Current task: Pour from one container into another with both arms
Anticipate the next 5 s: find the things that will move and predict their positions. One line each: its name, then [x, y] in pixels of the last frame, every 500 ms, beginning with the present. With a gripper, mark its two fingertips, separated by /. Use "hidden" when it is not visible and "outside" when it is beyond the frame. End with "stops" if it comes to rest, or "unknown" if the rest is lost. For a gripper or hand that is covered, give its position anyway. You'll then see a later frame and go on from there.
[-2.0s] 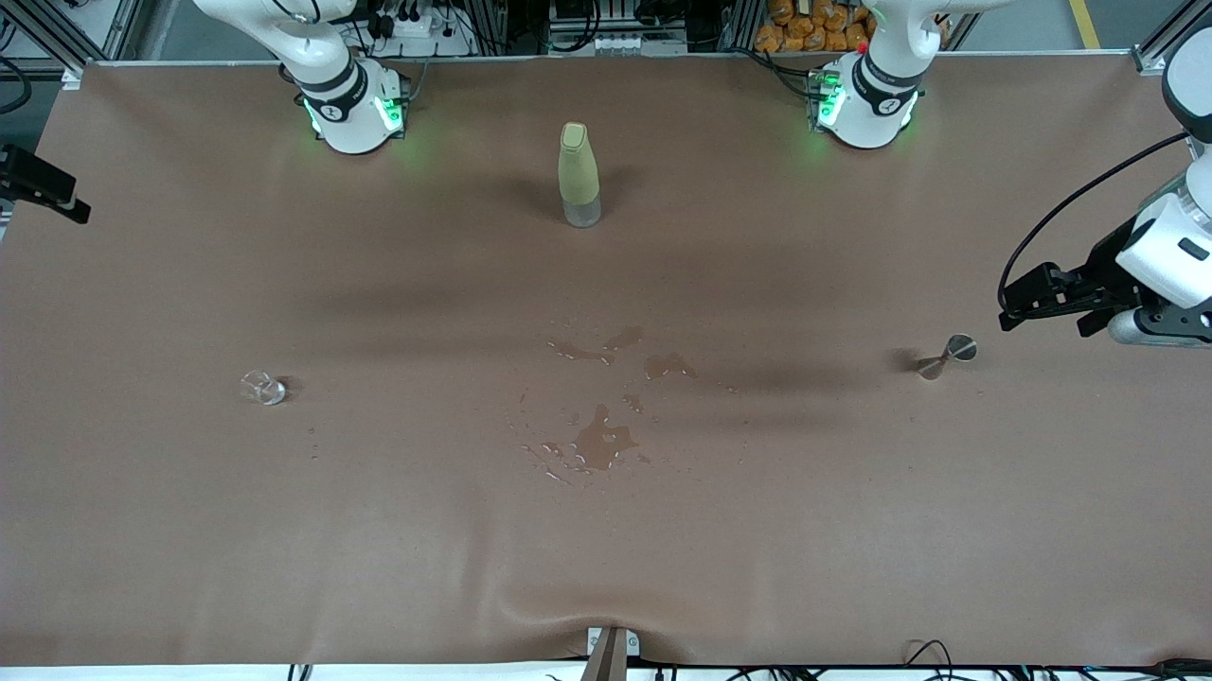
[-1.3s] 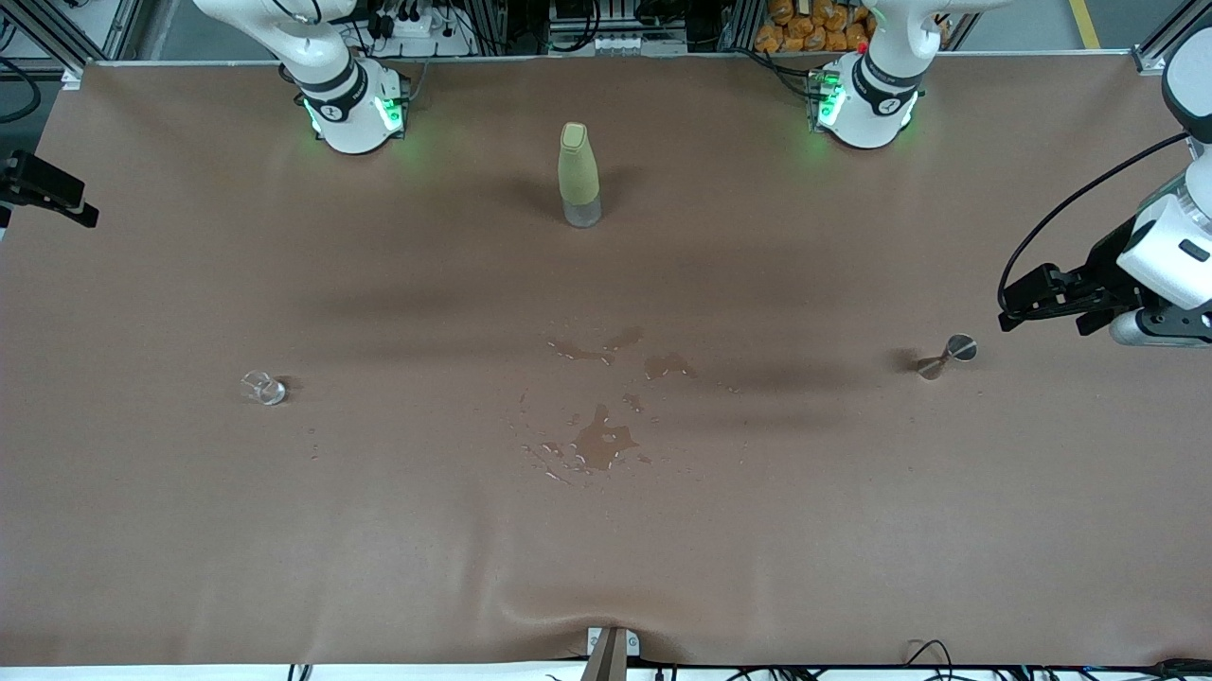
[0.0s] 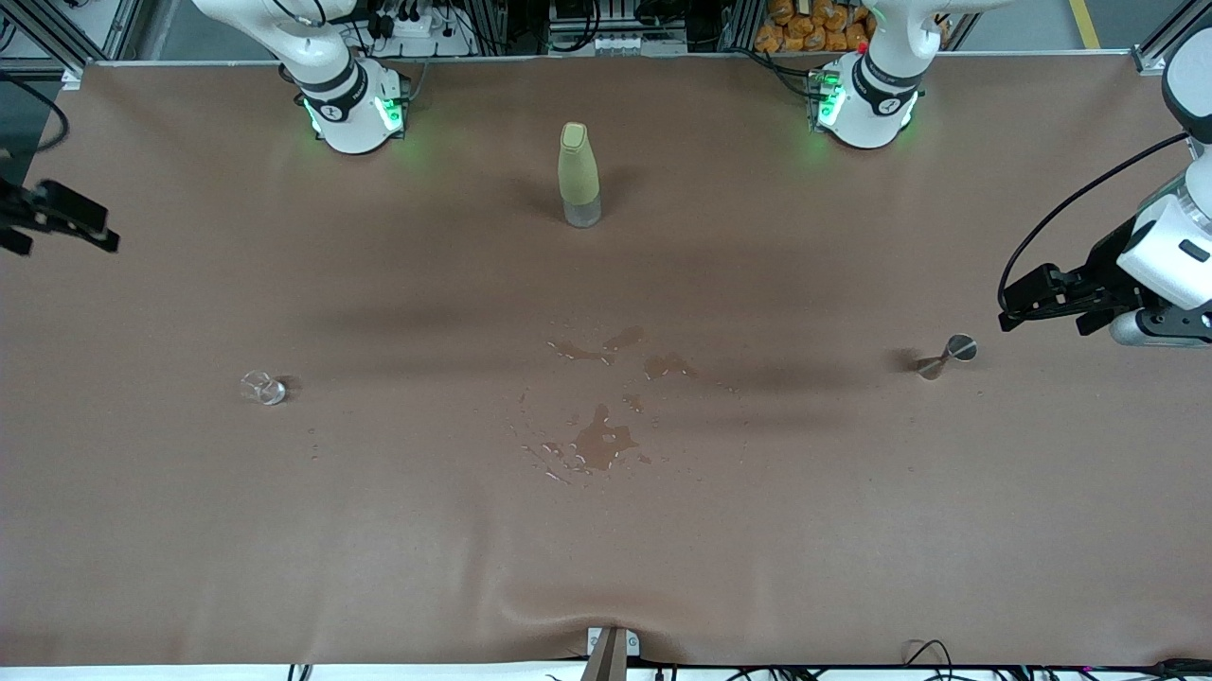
robot's left gripper: [1004, 328]/[1075, 330] [1004, 328]/[1075, 330] [1004, 328]/[1075, 330] [1014, 323]/[1088, 336] [1010, 301]/[1068, 345] [1023, 319]/[1054, 376] [1019, 339]/[1036, 396] [994, 342]/[1007, 395] [971, 338]/[980, 389] [951, 339]/[959, 389] [941, 341]/[948, 390]
robot's right gripper: [35, 250]/[115, 247] [92, 311]/[164, 296] [103, 347]/[153, 315] [146, 372]/[174, 328] [159, 373]/[180, 321] [197, 391]/[214, 339] [213, 400]/[230, 349] [231, 403]/[248, 354] [245, 412]/[262, 364] [256, 414]/[272, 366] [258, 412]/[273, 371]

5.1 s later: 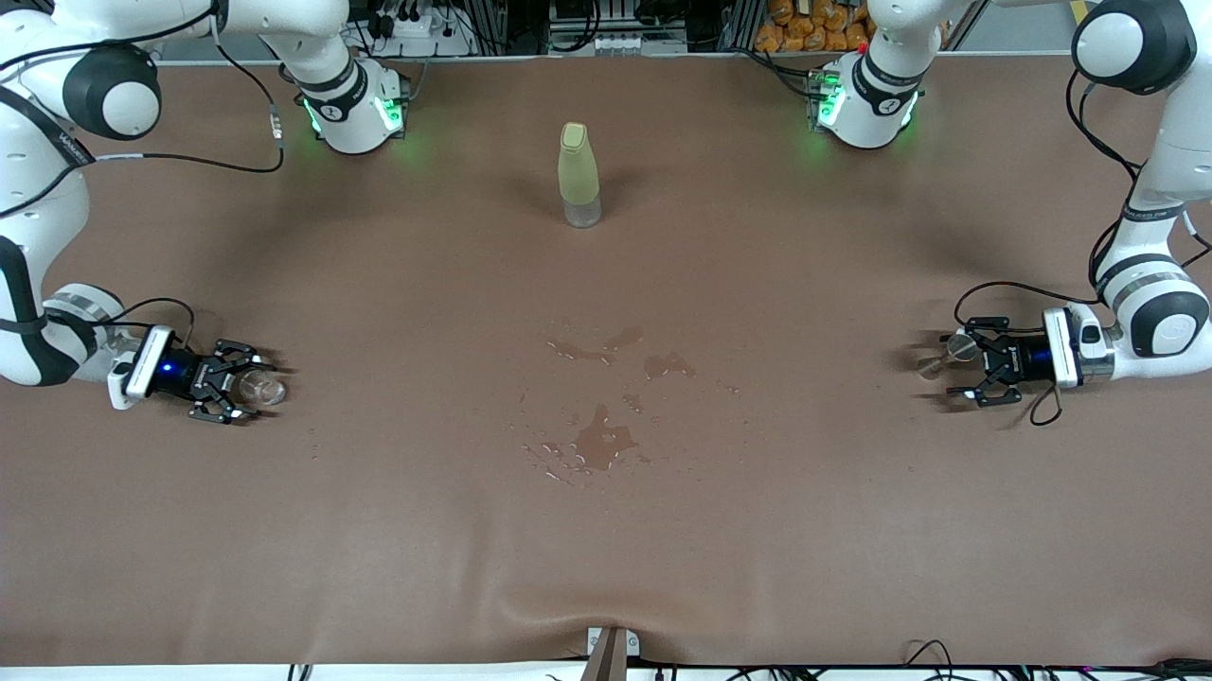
small clear glass cup: [263, 388] [263, 388] [263, 388] [263, 388] [263, 388] [260, 394] [269, 412] [291, 433] [286, 433] [324, 437] [404, 417]
metal jigger: [949, 356] [949, 356] [949, 356] [949, 358] [952, 363] [955, 370] [918, 374] [847, 373] [756, 369] [662, 360] [605, 348]
robot's left gripper: [940, 342]/[947, 390] [937, 347]/[942, 386] [932, 350]/[937, 384] [931, 355]/[935, 380] [933, 364]/[935, 375] [940, 371]/[942, 383] [917, 373]/[917, 387] [840, 375]/[839, 388] [747, 373]/[745, 385] [652, 362]/[650, 374] [594, 348]/[593, 360]
robot's right gripper: [258, 412]/[273, 371] [258, 410]/[273, 369] [260, 409]/[274, 369] [262, 404]/[273, 373] [263, 403]/[272, 377] [257, 405]/[267, 379] [286, 438]/[294, 409] [300, 453]/[307, 421] [296, 453]/[301, 418] [333, 458]/[338, 421] [414, 443]/[420, 406]

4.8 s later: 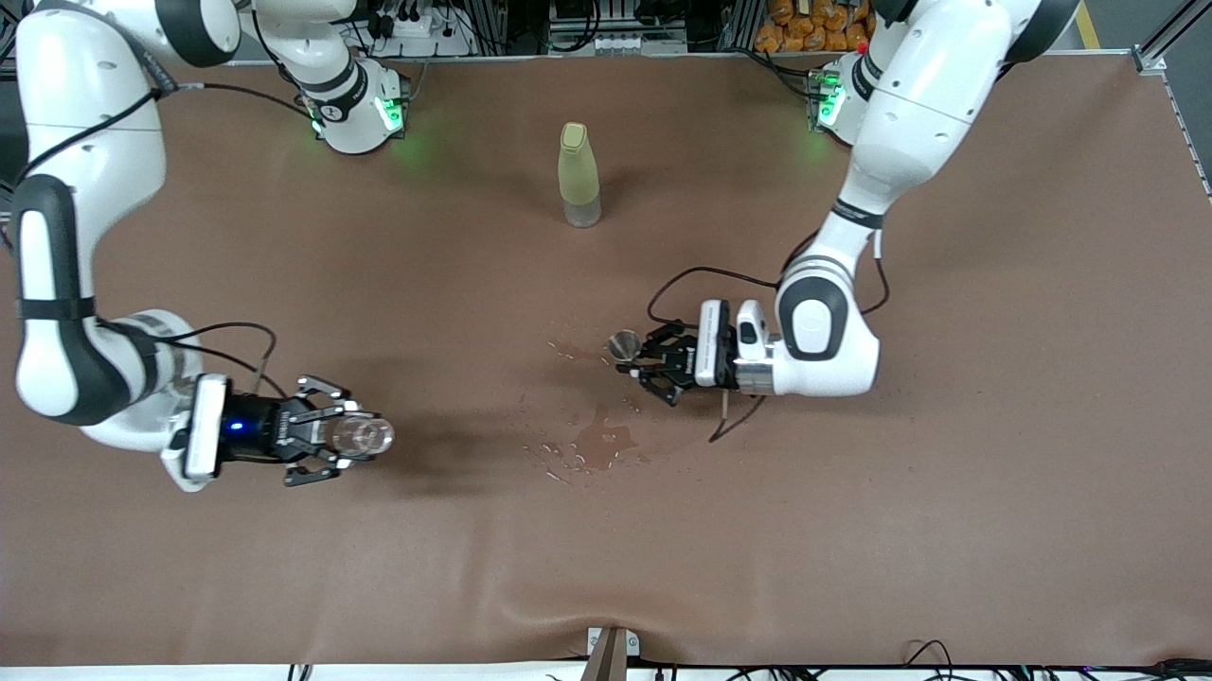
small clear glass cup: [362, 435] [455, 396] [531, 346] [541, 336] [551, 326] [561, 316] [564, 311] stops
metal jigger: [625, 354] [582, 341] [564, 344] stops
robot's left gripper: [616, 356]/[615, 367] [573, 342]/[572, 353] [557, 346]/[555, 358] [557, 348]/[556, 360] stops
robot's right gripper: [375, 457]/[380, 420] [468, 419]/[476, 383] [543, 367]/[551, 334] [553, 345]/[563, 313] [578, 329]/[587, 298] [572, 336]/[581, 307] [576, 332]/[583, 305] stops

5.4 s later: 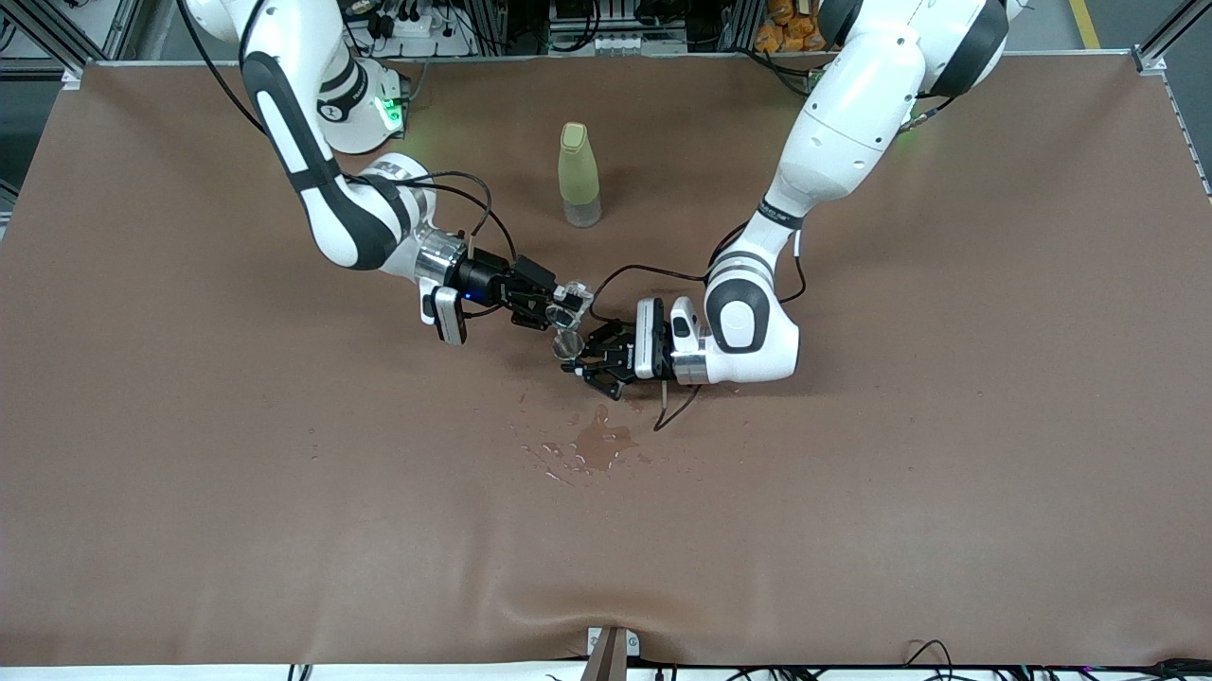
small clear glass cup: [570, 305] [570, 305] [570, 305] [570, 305] [570, 305] [570, 305] [570, 305] [570, 305] [553, 308] [466, 323] [316, 350]
metal jigger: [568, 352] [568, 353] [568, 353] [567, 355] [565, 357] [564, 358] [564, 358] [565, 359] [571, 366] [601, 382] [689, 391]
robot's left gripper: [561, 356]/[560, 367] [561, 356]/[561, 367] [562, 356]/[561, 368] [561, 358]/[560, 369] [561, 359]/[560, 371] [558, 360]/[557, 371] [558, 360]/[557, 371] [558, 360]/[558, 371] [561, 366]/[560, 377] [591, 390]/[591, 402] [670, 393]/[670, 405]
robot's right gripper: [582, 325]/[585, 308] [582, 324]/[584, 309] [582, 324]/[583, 310] [582, 324]/[582, 313] [582, 324]/[581, 314] [582, 323]/[581, 314] [582, 323]/[580, 317] [583, 322]/[580, 318] [575, 324]/[574, 318] [484, 340]/[482, 323] [324, 363]/[324, 334]

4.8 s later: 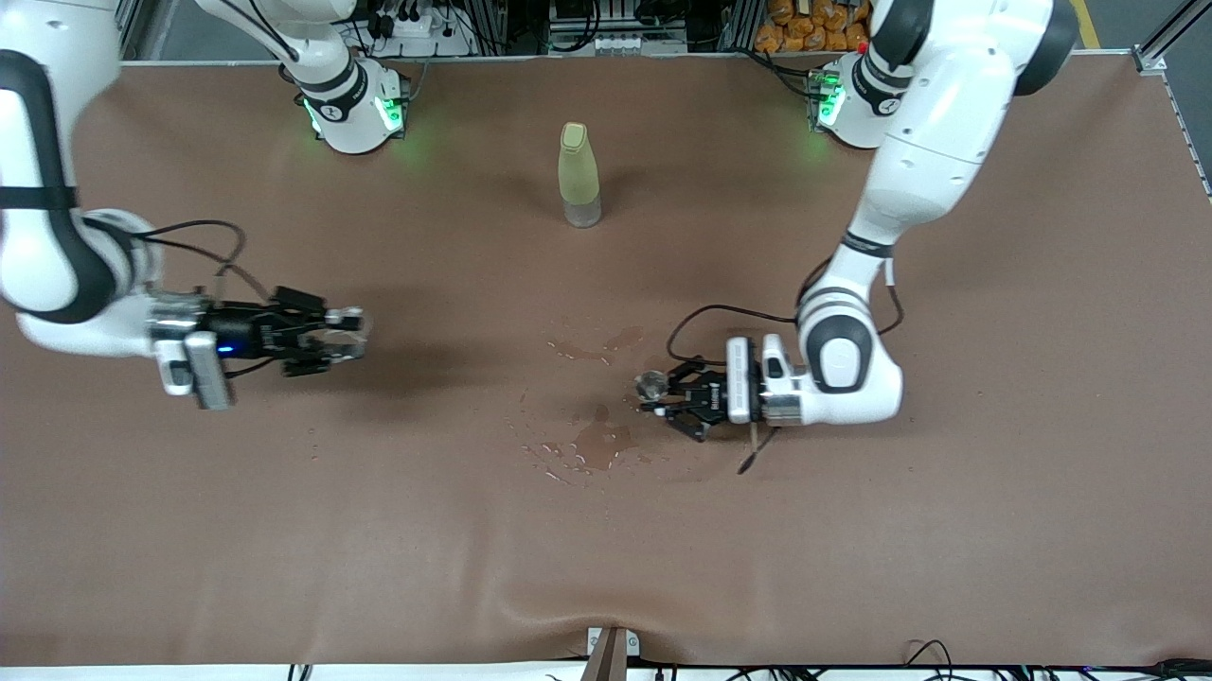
small clear glass cup: [347, 335] [256, 383] [243, 405] [254, 403] [257, 390] [259, 377] [262, 365] stops
metal jigger: [651, 392] [774, 389] [878, 386] [941, 378] [943, 376] [944, 373] stops
robot's left gripper: [642, 394]/[641, 407] [760, 388]/[759, 400] [867, 386]/[867, 399] [925, 375]/[927, 387] [927, 372]/[929, 383] [926, 368]/[928, 380] [926, 368]/[928, 379] [927, 361]/[931, 386] [954, 349]/[959, 393] [1032, 350]/[1038, 402] [1095, 341]/[1106, 387]
robot's right gripper: [363, 352]/[362, 327] [269, 399]/[273, 370] [257, 424]/[263, 396] [258, 415]/[263, 388] [267, 393]/[269, 366] [277, 382]/[278, 356] [271, 378]/[273, 352] [266, 377]/[267, 342] [222, 377]/[217, 330] [147, 375]/[143, 319] [154, 365]/[162, 309]

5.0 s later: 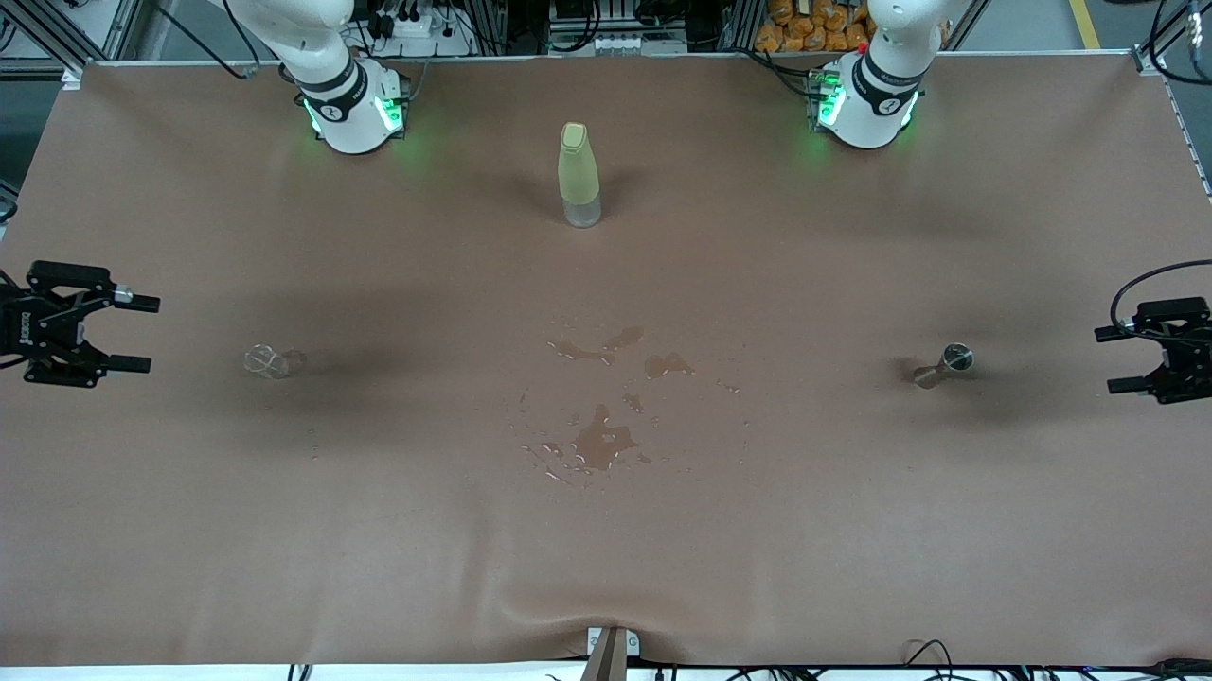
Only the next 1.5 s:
robot's left gripper: [1094, 341]/[1106, 388] [1048, 324]/[1089, 351] [994, 323]/[1057, 329] [992, 344]/[1060, 345]
robot's right gripper: [154, 365]/[162, 309] [102, 327]/[142, 289] [49, 276]/[118, 268] outside/[35, 245]

